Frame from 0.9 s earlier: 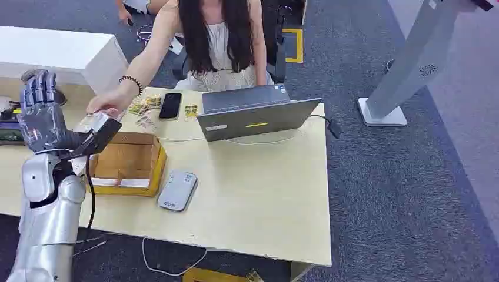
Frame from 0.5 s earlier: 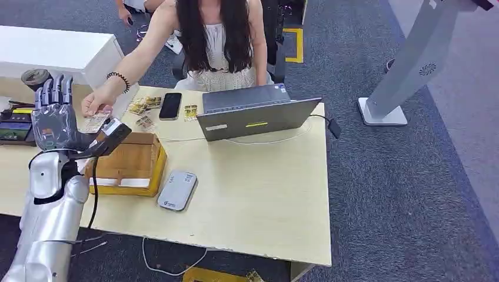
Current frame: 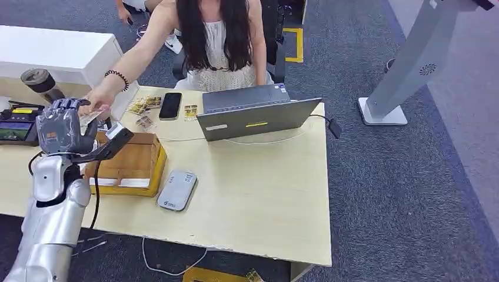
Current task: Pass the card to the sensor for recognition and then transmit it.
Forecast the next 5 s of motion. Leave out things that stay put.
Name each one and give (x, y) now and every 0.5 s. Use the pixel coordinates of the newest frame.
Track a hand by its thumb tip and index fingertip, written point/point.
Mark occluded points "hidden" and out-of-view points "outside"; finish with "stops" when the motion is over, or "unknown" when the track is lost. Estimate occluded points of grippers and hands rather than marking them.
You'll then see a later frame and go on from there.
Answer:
pink card: (90, 118) (94, 114) (131, 133) hidden hidden hidden (154, 149) (143, 125) (148, 116) (147, 104) (145, 96)
yellow card: (140, 106) (140, 106) (141, 104) (142, 97) (137, 106) (122, 161) (115, 184) hidden hidden hidden hidden
robot hand: (95, 118)/(88, 102) (94, 116)/(94, 110) (141, 142)/(143, 134) (183, 172)/(187, 164) (185, 182)/(187, 174) (181, 177)/(183, 168) (175, 164)/(178, 156) (160, 139)/(162, 129) (147, 125)/(146, 109) (148, 138)/(142, 97) (155, 173)/(151, 129)
human hand with bracelet: (91, 111)/(83, 113) (100, 107)/(97, 110) (151, 102)/(139, 108) (137, 92)/(131, 96) (136, 100)/(131, 107) (118, 155)/(109, 161) (125, 168)/(113, 175) (142, 118)/(131, 131) (149, 114)/(150, 122) (148, 99)/(143, 100) (145, 91)/(141, 92)

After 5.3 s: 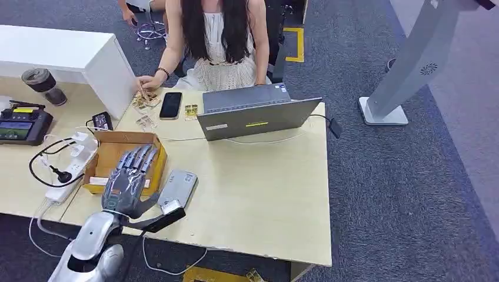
pink card: (143, 92) (145, 91) (146, 90) (148, 92) (151, 93) (151, 95) (151, 97) (148, 103) stops
yellow card: hidden hidden hidden hidden hidden hidden (128, 167) (128, 117) (128, 90) (128, 68) (133, 12)
yellow cardboard box: (125, 164) (125, 164) (125, 164) (125, 164) (125, 164) (124, 168) (124, 172) stops
robot hand: (159, 194)/(156, 148) (148, 207)/(148, 162) (138, 202)/(134, 159) (134, 198)/(132, 162) (130, 193)/(129, 165) (128, 182)/(128, 163) (126, 170)/(126, 161) (125, 119)/(125, 110) (120, 96)/(117, 78) (116, 104)/(109, 70) (121, 151)/(114, 97)
human hand with bracelet: (143, 86)/(140, 88) (144, 83)/(140, 86) (145, 83)/(143, 90) (149, 85)/(146, 90) (152, 87)/(147, 90) (152, 88)/(147, 90) (153, 90)/(146, 91) (144, 97)/(140, 100) (135, 93)/(129, 96) (129, 69)/(119, 70) (138, 11)/(129, 4)

